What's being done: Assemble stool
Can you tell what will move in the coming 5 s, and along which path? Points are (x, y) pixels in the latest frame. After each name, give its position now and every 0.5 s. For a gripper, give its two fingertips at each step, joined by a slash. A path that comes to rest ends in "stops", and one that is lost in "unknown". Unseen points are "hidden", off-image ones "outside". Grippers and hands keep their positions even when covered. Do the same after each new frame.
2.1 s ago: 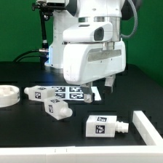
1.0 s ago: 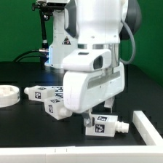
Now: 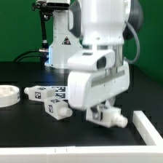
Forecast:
white stool leg: (106, 116) (111, 100) (109, 98) (107, 102) stops
gripper: (98, 122)/(105, 118) (107, 99)/(114, 96) (103, 100)/(110, 97) (102, 104)/(109, 101) (82, 91)/(96, 84) (70, 86)/(85, 79) (44, 84)/(55, 76) (38, 87)/(49, 79) (5, 94)/(15, 83) (3, 100)/(13, 89) (2, 102)/(12, 90)

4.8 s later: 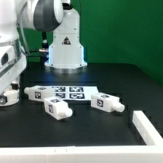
round white stool seat: (3, 95) (0, 97) (0, 97) (0, 97) (10, 97) (11, 98) (11, 98) (11, 98) (9, 98) (8, 98) (6, 98)
gripper: (3, 102)/(13, 90) outside/(7, 90) outside/(4, 91) outside/(2, 92) outside/(1, 95) (1, 98)/(2, 98) outside outside outside/(1, 97) outside outside

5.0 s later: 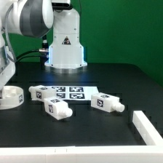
round white stool seat: (6, 98) (13, 88) (36, 88) (59, 100) (80, 111) (101, 122) (108, 127) (119, 133) (124, 135) stops
gripper: outside outside (17, 92)/(18, 92) (28, 95)/(29, 95) (49, 109)/(51, 109) (73, 118)/(74, 118) (82, 126)/(83, 126) (99, 136)/(100, 136) (98, 137)/(100, 137) (85, 117)/(116, 117) (87, 114)/(120, 113)

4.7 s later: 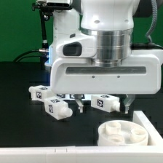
white stool leg: (107, 103) (107, 103) (107, 103) (107, 103) (107, 103) (107, 103) (107, 103) (107, 102) (109, 101) (110, 101) (110, 101)
gripper: (87, 113)/(119, 112) (93, 106)/(122, 103) (95, 100)/(122, 97) (105, 90)/(129, 87) (104, 93)/(125, 88) (104, 94)/(123, 89) (106, 109)/(120, 101) (105, 109)/(115, 104) (115, 106)/(116, 101) (115, 106)/(111, 101) (117, 105)/(108, 101)

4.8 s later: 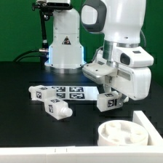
white stool leg: (111, 101) (110, 102) (108, 103) (107, 104) stops
gripper: (117, 105)/(110, 101) (116, 106)/(105, 102) (113, 106)/(102, 103) (122, 97)/(102, 88) (122, 95)/(104, 86) (113, 96)/(110, 88) (111, 95)/(118, 89) (97, 95)/(120, 94) (95, 96)/(121, 98) (93, 99)/(120, 102) (93, 97)/(118, 101)

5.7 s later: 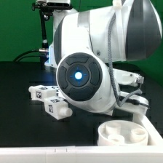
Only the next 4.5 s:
white stool leg: (107, 104) (108, 104) (111, 102) (114, 92) (118, 89) (124, 92) (129, 94) (130, 100) (129, 107) (125, 112)
gripper: (95, 99)/(119, 106) (100, 99)/(119, 104) (104, 97)/(116, 100) (107, 80)/(120, 83) (104, 59)/(121, 59) (109, 64)/(127, 64) (117, 81)/(134, 81) (120, 89)/(136, 89) (119, 93)/(135, 94) (113, 99)/(128, 99)

